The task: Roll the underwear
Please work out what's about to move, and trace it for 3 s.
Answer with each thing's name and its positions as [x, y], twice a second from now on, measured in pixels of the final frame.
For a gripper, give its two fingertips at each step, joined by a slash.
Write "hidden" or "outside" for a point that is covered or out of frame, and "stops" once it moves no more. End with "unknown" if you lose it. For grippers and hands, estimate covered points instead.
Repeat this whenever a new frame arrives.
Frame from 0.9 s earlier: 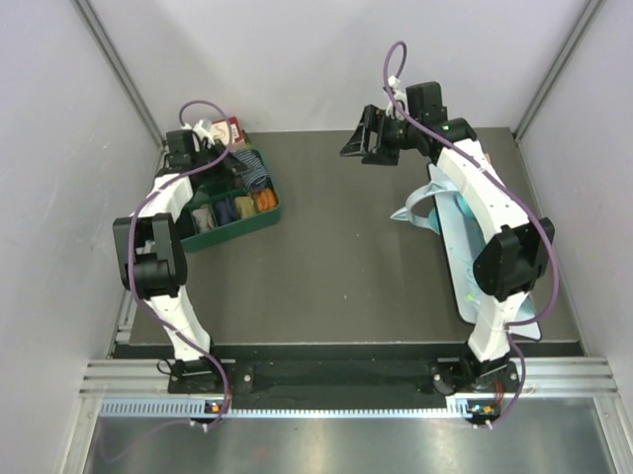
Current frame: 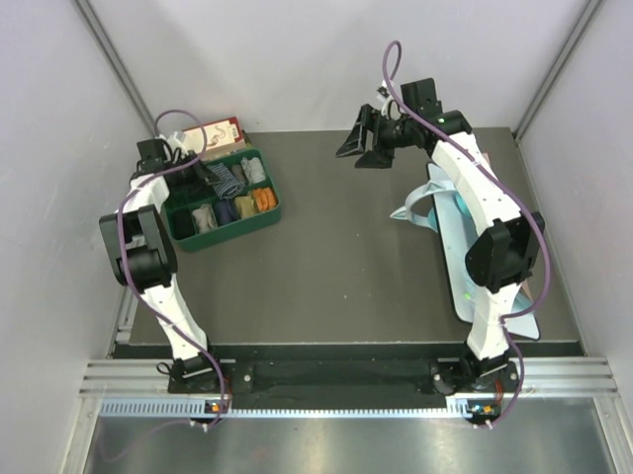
left gripper: [217, 185]/[220, 179] [205, 182]/[209, 176] [205, 185]/[210, 179] [210, 185]/[216, 181] [211, 183]/[219, 179] [206, 171]/[220, 167] [216, 164]/[234, 161]
right gripper: [354, 167]/[335, 156] [353, 163]/[334, 152] [353, 163]/[334, 152] [355, 165]/[336, 154] [356, 165]/[337, 156] [357, 164]/[338, 157] [371, 168]/[352, 165]

